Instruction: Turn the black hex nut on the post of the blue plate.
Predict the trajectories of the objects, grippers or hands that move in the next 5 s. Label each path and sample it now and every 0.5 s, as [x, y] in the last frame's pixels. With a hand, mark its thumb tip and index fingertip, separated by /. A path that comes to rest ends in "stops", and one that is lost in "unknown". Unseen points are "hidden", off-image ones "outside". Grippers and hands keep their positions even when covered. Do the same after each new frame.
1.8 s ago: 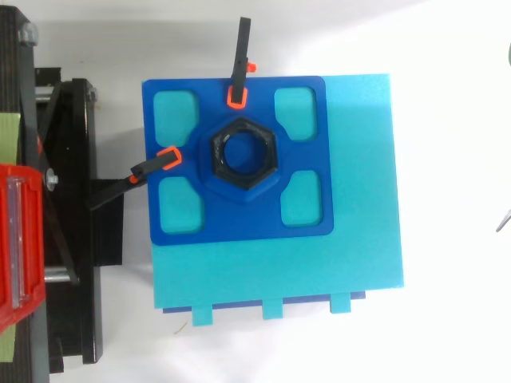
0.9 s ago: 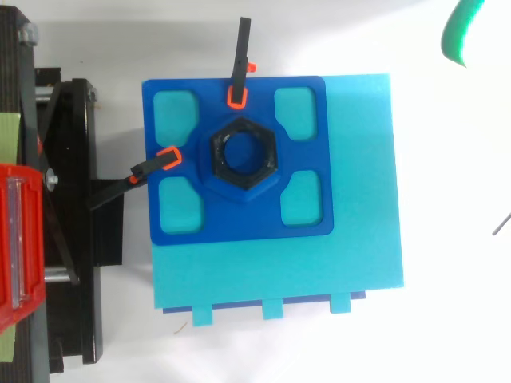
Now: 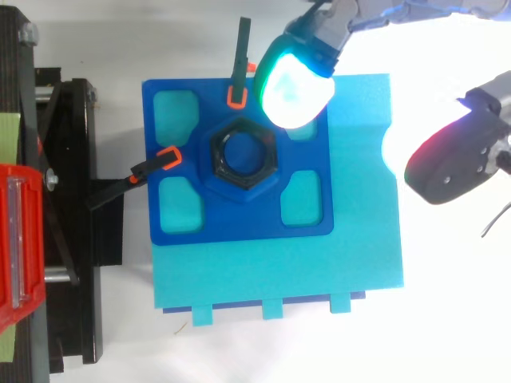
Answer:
robot hand with glowing fingertips: [402, 179]/[284, 120] [350, 195]/[241, 121] [277, 206]/[192, 131] [242, 216]/[178, 147] [237, 220]/[182, 158] [244, 218]/[186, 160] [258, 215]/[193, 161] [269, 184]/[209, 129] [282, 168]/[228, 113] [291, 164]/[230, 103] [297, 197]/[211, 117]

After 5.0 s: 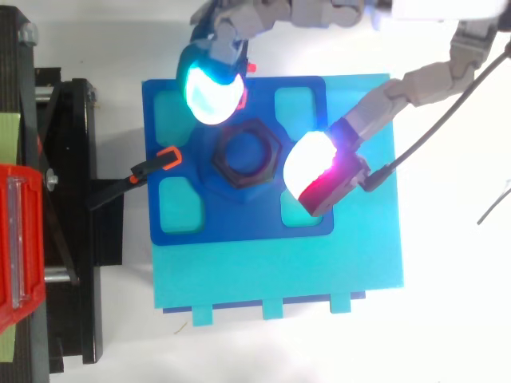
robot hand with glowing fingertips: [297, 197]/[211, 117] [291, 233]/[190, 160] [283, 231]/[198, 163] [275, 229]/[205, 166] [278, 214]/[210, 155] [292, 183]/[224, 128] [311, 156]/[247, 105] [311, 152]/[240, 96] [302, 161]/[220, 94] [282, 186]/[207, 119] [262, 210]/[194, 144]

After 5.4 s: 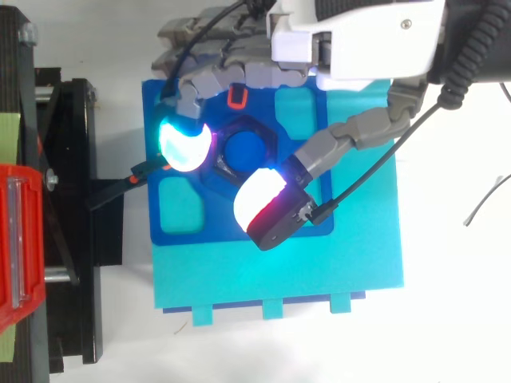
robot hand with glowing fingertips: [246, 230]/[184, 164] [250, 226]/[189, 162] [256, 219]/[193, 157] [265, 208]/[198, 149] [274, 198]/[205, 140] [280, 185]/[211, 129] [283, 178]/[215, 121] [284, 176]/[212, 116] [284, 182]/[200, 113] [279, 205]/[190, 132] [275, 226]/[183, 152]

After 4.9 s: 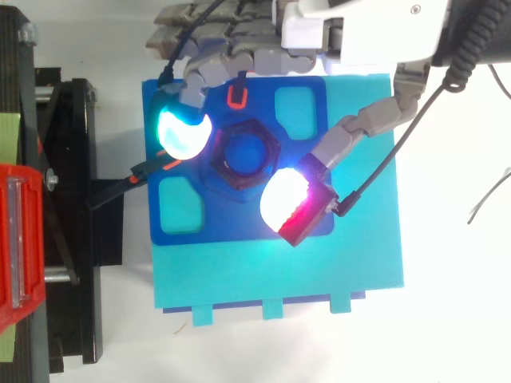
robot hand with glowing fingertips: [275, 227]/[182, 152] [276, 220]/[188, 149] [278, 213]/[195, 145] [286, 194]/[204, 130] [297, 169]/[215, 107] [295, 184]/[203, 115] [282, 225]/[190, 149] [275, 252]/[189, 177] [273, 259]/[192, 185] [273, 252]/[193, 181] [276, 239]/[195, 170]

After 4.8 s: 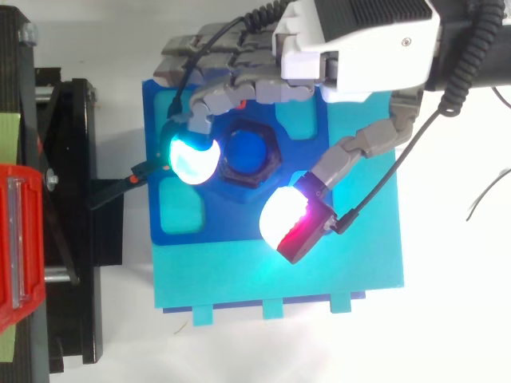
robot hand with glowing fingertips: [274, 247]/[193, 177] [279, 227]/[197, 160] [285, 208]/[202, 142] [289, 193]/[205, 128] [292, 191]/[204, 125] [294, 189]/[202, 122] [285, 213]/[195, 142] [274, 242]/[186, 167] [274, 243]/[187, 170] [277, 236]/[191, 168] [280, 230]/[195, 166]

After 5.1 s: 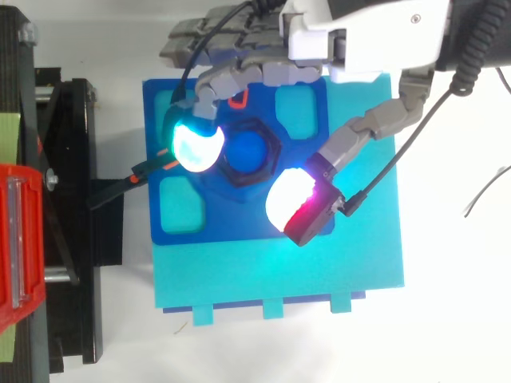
robot hand with glowing fingertips: [280, 228]/[196, 165] [291, 204]/[203, 143] [302, 184]/[216, 123] [301, 185]/[211, 121] [298, 193]/[203, 126] [292, 215]/[194, 147] [286, 230]/[186, 161] [278, 235]/[182, 164] [271, 239]/[179, 167] [266, 246]/[179, 174] [266, 248]/[184, 179]

